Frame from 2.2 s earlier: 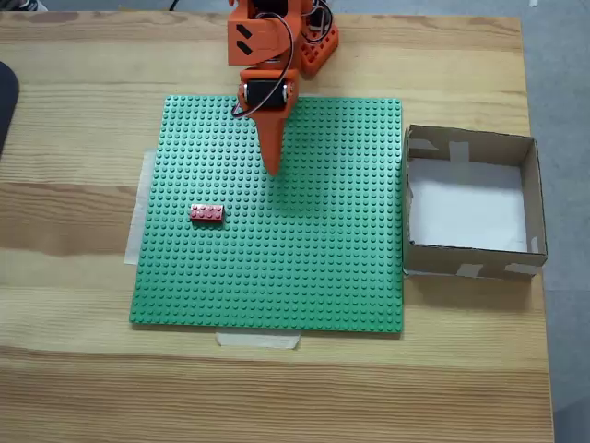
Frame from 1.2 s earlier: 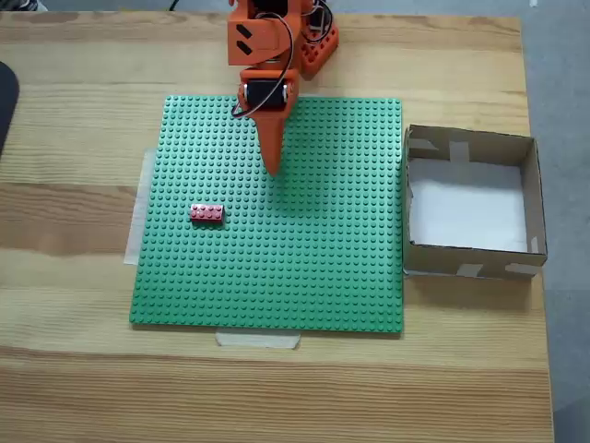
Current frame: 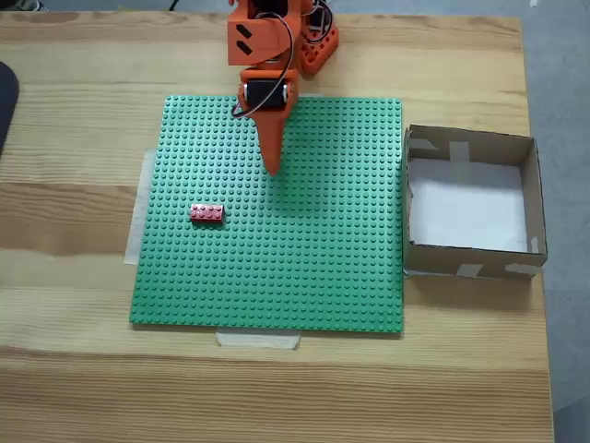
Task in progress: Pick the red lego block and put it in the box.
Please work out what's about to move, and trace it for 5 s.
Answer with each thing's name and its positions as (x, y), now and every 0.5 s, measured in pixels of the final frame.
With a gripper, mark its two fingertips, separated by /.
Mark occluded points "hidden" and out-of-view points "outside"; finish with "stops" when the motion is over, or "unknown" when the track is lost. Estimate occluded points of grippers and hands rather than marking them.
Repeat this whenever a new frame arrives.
orange gripper: (273, 174)/(273, 171) (273, 174)/(273, 171) (273, 174)/(273, 171) (273, 174)/(273, 171) (273, 174)/(273, 171) (270, 174)/(271, 171) (267, 171)/(267, 168) (257, 168)/(258, 165) (242, 173)/(243, 169) (229, 182)/(230, 177) (228, 197)/(229, 188)

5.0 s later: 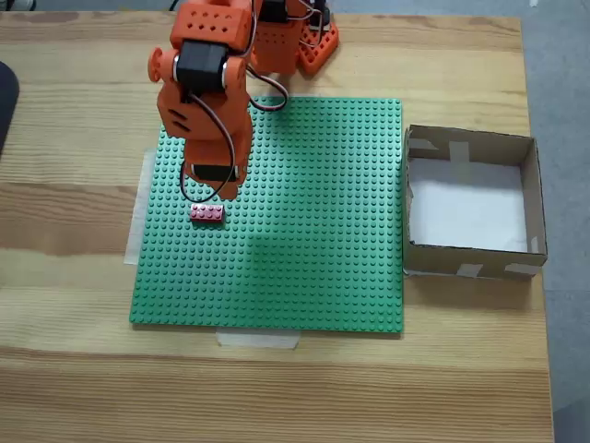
orange gripper: (228, 197)/(229, 188) (217, 221)/(218, 189) (209, 230)/(212, 195) (201, 238)/(207, 201) (200, 242)/(205, 203) (200, 241)/(205, 204) (200, 234)/(205, 205) (199, 229)/(204, 206) (196, 228)/(202, 206) (195, 226)/(201, 205) (199, 224)/(203, 203)

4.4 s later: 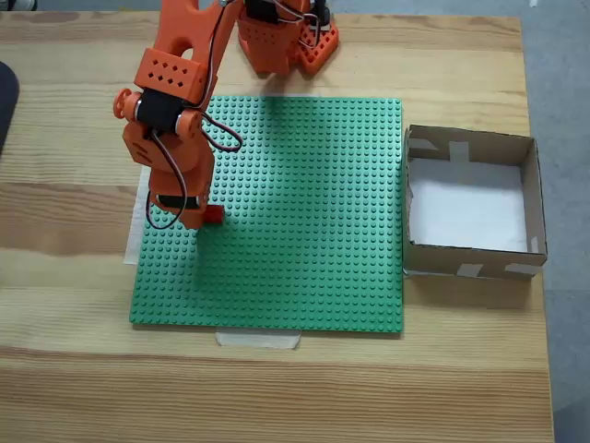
red lego block: (206, 213) (208, 211) (210, 209) (225, 204) (259, 194) (327, 182) (397, 167) (457, 152) (471, 160) (476, 170) (480, 174)
orange gripper: (195, 227)/(200, 206) (198, 224)/(203, 204) (202, 221)/(206, 202) (219, 215)/(221, 197) (256, 204)/(257, 187) (329, 191)/(323, 176) (403, 174)/(392, 162) (465, 159)/(450, 148) (479, 167)/(463, 155) (484, 177)/(467, 165) (490, 181)/(471, 169)

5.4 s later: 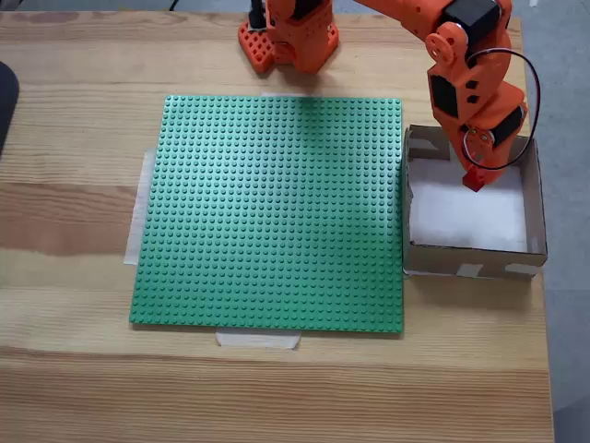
red lego block: (480, 174) (474, 220) (473, 229) stops
orange gripper: (489, 182)/(470, 169) (490, 183)/(468, 169) (454, 157)/(442, 149) (382, 136)/(379, 133) (312, 130)/(312, 128) (269, 137)/(270, 135) (265, 163)/(266, 160) (268, 173)/(268, 170) (270, 173)/(271, 170) stops

